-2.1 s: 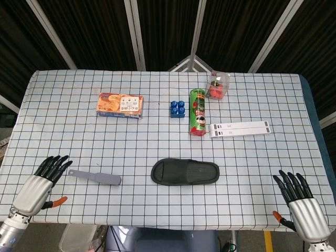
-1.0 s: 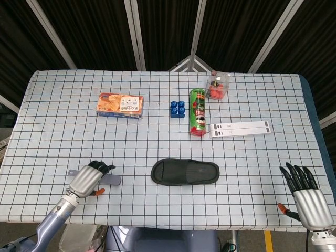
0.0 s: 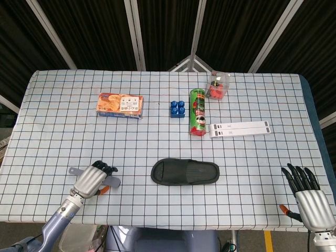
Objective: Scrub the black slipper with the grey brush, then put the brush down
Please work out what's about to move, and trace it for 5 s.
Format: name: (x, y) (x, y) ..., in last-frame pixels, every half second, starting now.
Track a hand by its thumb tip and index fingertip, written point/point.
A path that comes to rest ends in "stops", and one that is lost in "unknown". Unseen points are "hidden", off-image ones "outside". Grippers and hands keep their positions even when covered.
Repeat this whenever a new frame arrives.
grey brush: (95, 177) (95, 178) (94, 178) (93, 176) (100, 164) (126, 153) (141, 153) (145, 152) (146, 151) (150, 153) (155, 155)
left robot hand: (109, 186)/(117, 171) (110, 185)/(116, 172) (111, 183)/(114, 173) (110, 180)/(114, 170) (118, 168)/(121, 159) (143, 159)/(146, 151) (157, 160)/(161, 153) (162, 158)/(165, 151) (163, 157)/(166, 149) (166, 158)/(169, 152) (171, 161)/(173, 154)
right robot hand: (280, 205)/(281, 168) (281, 205)/(282, 168) (281, 205)/(282, 168) (280, 205)/(281, 168) (272, 201)/(270, 168) (236, 198)/(223, 178) (204, 207)/(187, 192) (191, 207)/(172, 193) (186, 205)/(167, 192) (188, 205)/(168, 192) (190, 204)/(171, 192)

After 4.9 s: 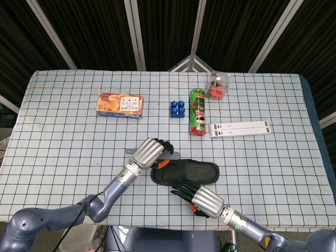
grey brush: (153, 154) (160, 159) (157, 160) (151, 159) (163, 160) (166, 161) (155, 159) (139, 159) (110, 166) (87, 173) (86, 172)
left robot hand: (169, 160)/(172, 153) (176, 165)/(178, 158) (172, 166)/(175, 160) (167, 164)/(169, 158) (178, 164)/(180, 158) (180, 165)/(183, 159) (171, 164)/(173, 158) (154, 164)/(157, 157) (126, 171)/(129, 164) (104, 179)/(107, 172) (101, 182)/(108, 166)
right robot hand: (191, 204)/(171, 192) (188, 206)/(169, 195) (188, 207)/(168, 196) (187, 207)/(167, 195) (187, 205)/(167, 194) (187, 205)/(167, 193) (187, 204)/(167, 193) (193, 204)/(173, 191) (214, 195)/(199, 178) (239, 179)/(232, 156) (247, 178)/(242, 154)

